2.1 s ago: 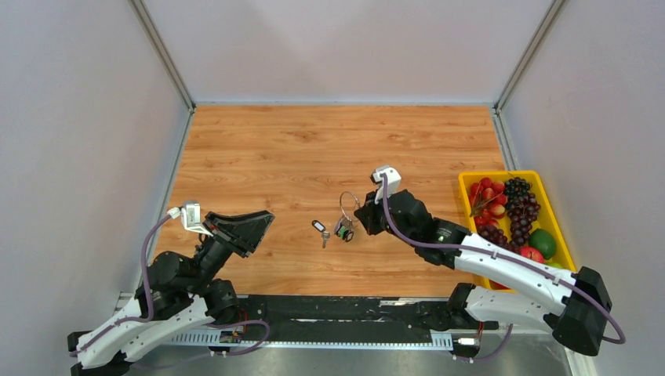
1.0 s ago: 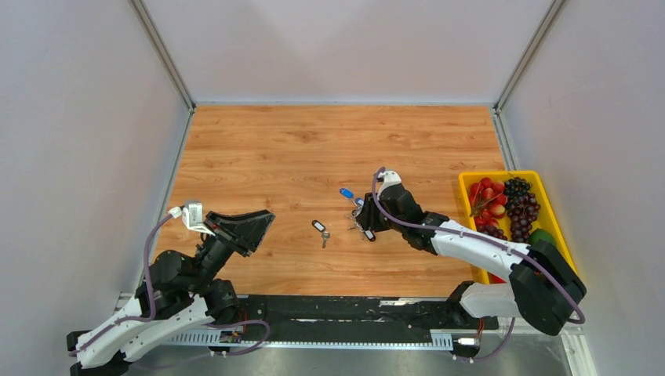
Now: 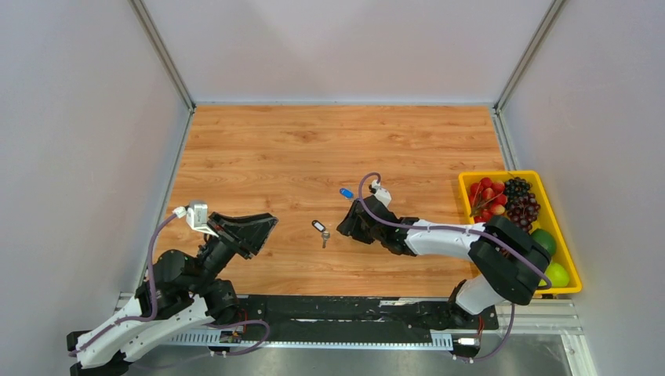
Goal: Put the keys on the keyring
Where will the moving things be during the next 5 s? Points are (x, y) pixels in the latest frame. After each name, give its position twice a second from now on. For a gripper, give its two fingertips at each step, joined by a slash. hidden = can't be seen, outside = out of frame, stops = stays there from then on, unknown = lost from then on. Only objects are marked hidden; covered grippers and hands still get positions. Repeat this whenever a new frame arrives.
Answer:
robot's right gripper: (338, 228)/(349, 232) (340, 227)/(350, 232) (346, 225)/(355, 230) (348, 219)/(354, 223) (348, 219)/(355, 224) (364, 221)/(373, 226) (372, 223)/(381, 228) (373, 227)/(379, 230) (376, 229)/(380, 231) (379, 230)/(385, 234) (379, 232)/(385, 235)

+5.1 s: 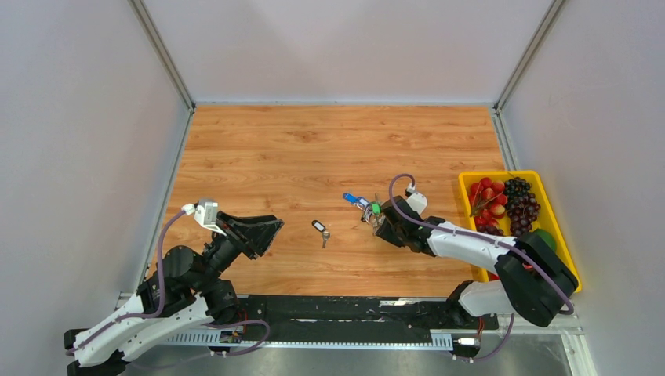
keyring with tagged keys: (368, 212) (369, 213) (370, 214) (366, 223) (358, 236) (355, 240) (353, 242) (348, 245) (343, 247) (344, 248) (339, 251)
robot's left gripper: (275, 214)/(283, 219) (274, 214)/(283, 219) (274, 214)/(282, 219) (277, 215)/(286, 221) (304, 223)/(311, 231) (309, 225)/(315, 234) (304, 225)/(310, 235) (314, 224)/(324, 238) (322, 219)/(335, 239) (331, 220)/(342, 249) (340, 222)/(351, 251)
robot's right gripper: (378, 231)/(385, 235) (376, 229)/(381, 232) (379, 233)/(379, 233) (372, 229)/(372, 229) (365, 223)/(365, 223) (353, 243)/(353, 243) (365, 234)/(365, 234) (352, 230)/(352, 230) (350, 235)/(350, 235) stops

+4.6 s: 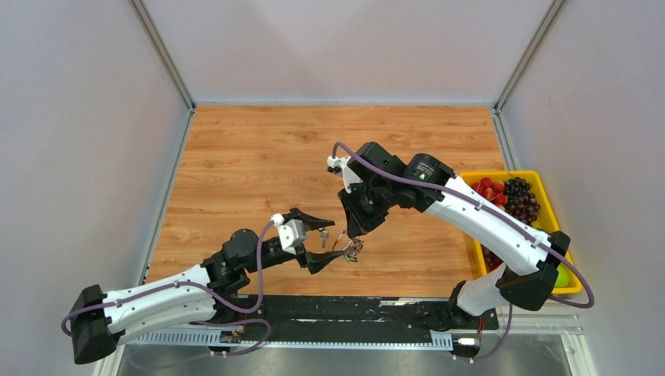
keyring with tagged keys: (349, 247) (336, 252) (334, 255) (334, 257) (333, 257) (332, 254) (328, 253) (324, 256) stops
robot's left gripper: (334, 222)/(345, 251) (341, 221)/(352, 251) (347, 221)/(358, 250) (352, 229)/(358, 244) (355, 238)/(355, 238) (348, 234)/(348, 235) (342, 229)/(342, 230) (338, 230)/(338, 230) (334, 230)/(335, 230) stops
robot's right gripper: (350, 234)/(350, 234) (347, 239)/(347, 239) (347, 242)/(347, 242) (346, 242)/(346, 242) (346, 241)/(346, 241) (345, 224)/(360, 211) (328, 229)/(336, 217) (323, 226)/(329, 217) (322, 225)/(327, 218) (321, 227)/(325, 222) (322, 227)/(324, 225)

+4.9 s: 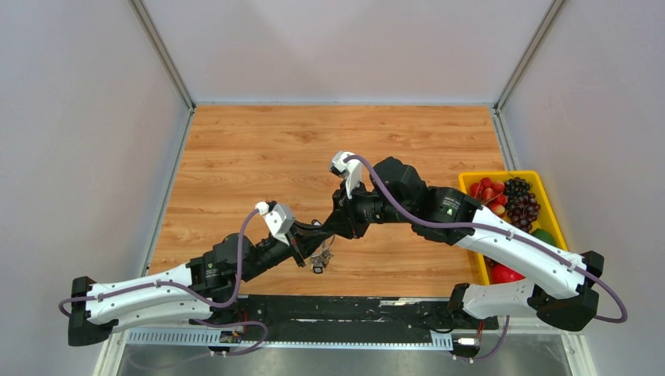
keyring with tagged keys: (321, 257) (321, 257) (321, 256) (322, 256) (322, 256) (323, 256) (321, 257) (324, 250) (326, 240) (328, 242) (330, 245)
robot's left gripper: (333, 228)/(333, 229) (333, 228)/(333, 229) (333, 229)/(333, 229) (334, 228)/(334, 228) (334, 228)/(334, 229) (334, 228)/(334, 228) (329, 226)/(332, 229) (320, 218)/(328, 229) (322, 217)/(330, 229) (327, 217)/(336, 230) (330, 218)/(336, 226)
robot's right gripper: (322, 227)/(324, 225) (322, 227)/(324, 225) (323, 227)/(325, 224) (324, 226)/(325, 224) (323, 226)/(326, 223) (325, 223)/(325, 223) (322, 226)/(322, 226) (325, 223)/(325, 223) (327, 214)/(327, 214) stops

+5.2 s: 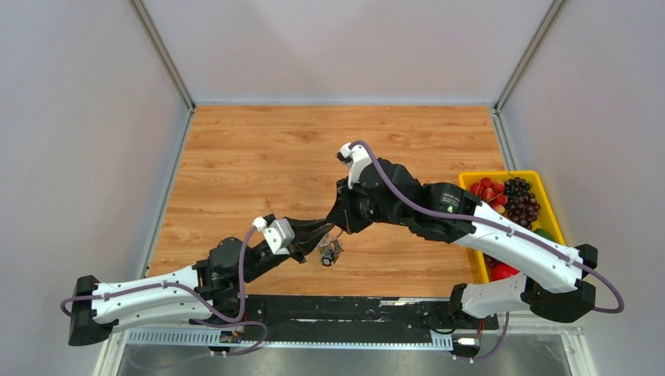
keyring with tagged keys: (331, 249) (325, 241) (322, 242) (314, 233) (297, 224) (284, 225) stops
robot's left gripper: (331, 219)/(334, 224) (329, 221)/(329, 221) (326, 217)/(326, 217) (310, 207)/(310, 207) (292, 201)/(292, 201) (281, 203)/(281, 203) stops
robot's right gripper: (328, 217)/(328, 217) (326, 218)/(326, 218) (324, 217)/(329, 215) (333, 209)/(343, 204) (331, 224)/(346, 217) (326, 232)/(339, 227) (324, 234)/(334, 230) (320, 230)/(327, 228) (321, 232)/(326, 231) (322, 232)/(322, 232) (326, 230)/(326, 230)

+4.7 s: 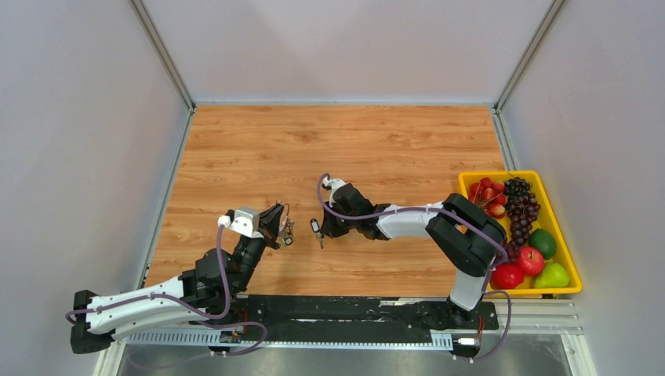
keyring with tagged keys: (286, 227) (288, 229) (295, 233) (304, 241) stops
key with black tag: (317, 233) (327, 229) (333, 230) (322, 240) (315, 240) (311, 235) (308, 233) (306, 233) stops
robot's left gripper: (282, 204)/(282, 204) (283, 206)/(283, 206) (291, 211)/(291, 211) (303, 220)/(303, 220) stops
robot's right gripper: (321, 231)/(321, 231) (327, 225)/(327, 225) (337, 223)/(337, 223) (323, 239)/(323, 239) (315, 236)/(315, 236) (314, 230)/(314, 230) (308, 228)/(308, 228) stops

